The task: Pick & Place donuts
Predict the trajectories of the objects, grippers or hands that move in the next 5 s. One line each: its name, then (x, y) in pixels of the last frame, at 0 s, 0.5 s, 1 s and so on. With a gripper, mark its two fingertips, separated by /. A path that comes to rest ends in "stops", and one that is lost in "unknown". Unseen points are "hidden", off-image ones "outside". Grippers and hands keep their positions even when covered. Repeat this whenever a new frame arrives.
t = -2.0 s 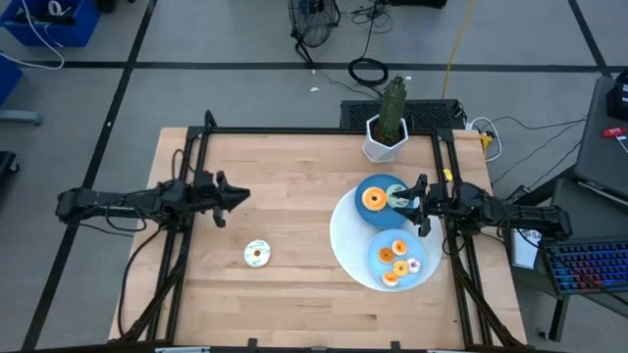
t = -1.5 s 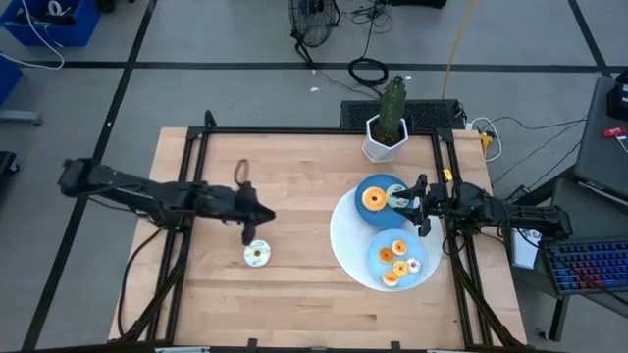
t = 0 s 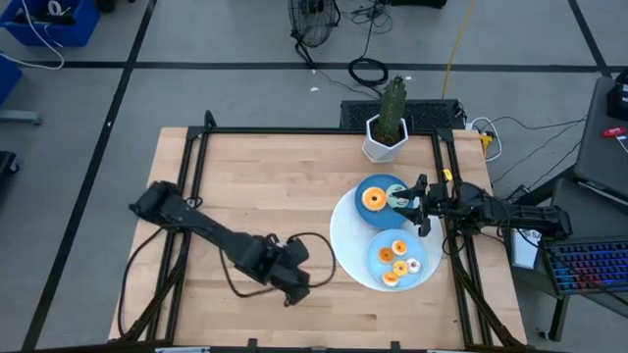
white sprinkled donut with orange underside: hidden hidden hidden hidden (257, 253) (257, 253) (258, 252) (259, 252) (262, 250) (286, 241) (325, 229)
robot's left gripper: (296, 267)/(298, 270) (292, 267)/(294, 269) (292, 268)/(294, 270) (292, 268)/(294, 270) (281, 269)/(288, 276) (265, 267)/(275, 278) (250, 260)/(260, 270) (258, 258)/(264, 267) (267, 253)/(267, 254) (287, 246)/(287, 246) (326, 238)/(326, 238)

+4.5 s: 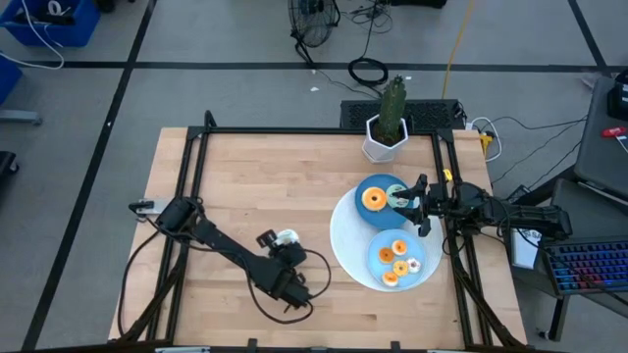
white sprinkled donut with orange underside: (286, 241) (325, 229) (347, 220) (339, 217) (319, 223) (321, 221) (321, 213) (322, 208) (321, 209) (320, 207) (320, 202)
robot's left gripper: (287, 246)/(287, 246) (326, 238)/(326, 238) (358, 232)/(358, 232) (332, 218)/(332, 218) (317, 235)/(316, 236) (317, 221)/(317, 222) (317, 216)/(317, 217) (319, 213)/(318, 214) (319, 215)/(318, 216) (319, 216)/(318, 218) (313, 204)/(312, 206)
robot's right gripper: (391, 209)/(391, 197) (391, 209)/(391, 197) (391, 209)/(391, 197) (391, 209)/(391, 197) (392, 199)/(394, 187) (390, 194)/(392, 184) (380, 205)/(380, 192) (350, 213)/(350, 198) (326, 210)/(328, 189) (326, 206)/(326, 204) (333, 199)/(333, 198)

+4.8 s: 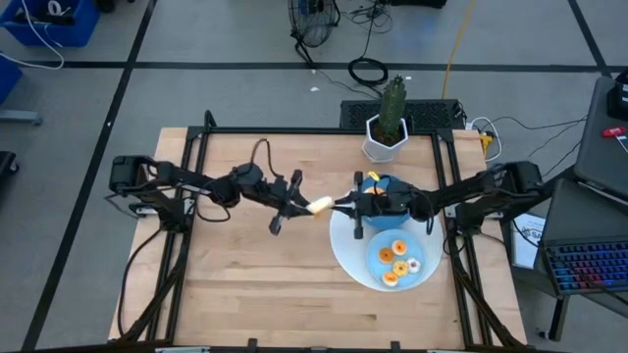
white sprinkled donut with orange underside: (320, 206) (321, 198) (322, 200) (344, 198) (365, 196) (378, 204) (383, 216) stops
robot's left gripper: (318, 212)/(317, 215) (312, 197)/(311, 199) (313, 197)/(313, 200) (314, 188)/(312, 211) (312, 175)/(314, 201) (311, 177)/(314, 202) (311, 177)/(314, 202) (311, 178)/(314, 202) (311, 178)/(314, 202) (280, 171)/(284, 194) (257, 178)/(259, 200)
robot's right gripper: (327, 204)/(327, 203) (340, 202)/(340, 201) (337, 202)/(337, 202) (339, 202)/(339, 202) (375, 182)/(375, 182) (384, 201)/(384, 201) (393, 211)/(393, 211) (391, 215)/(397, 204) (390, 203)/(400, 188) (398, 195)/(406, 179) (409, 187)/(417, 172)

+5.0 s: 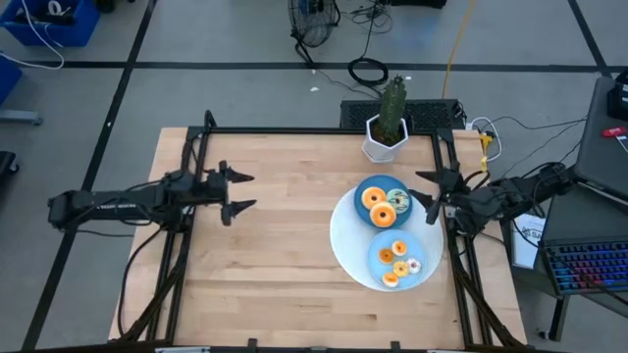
robot's left gripper: (257, 178)/(259, 200) (249, 190)/(246, 213) stops
robot's right gripper: (409, 187)/(417, 172) (411, 198)/(414, 182) (406, 206)/(408, 189) (400, 210)/(402, 192) (402, 194)/(407, 177) (397, 190)/(403, 175) (395, 191)/(402, 177) (393, 203)/(396, 186) stops

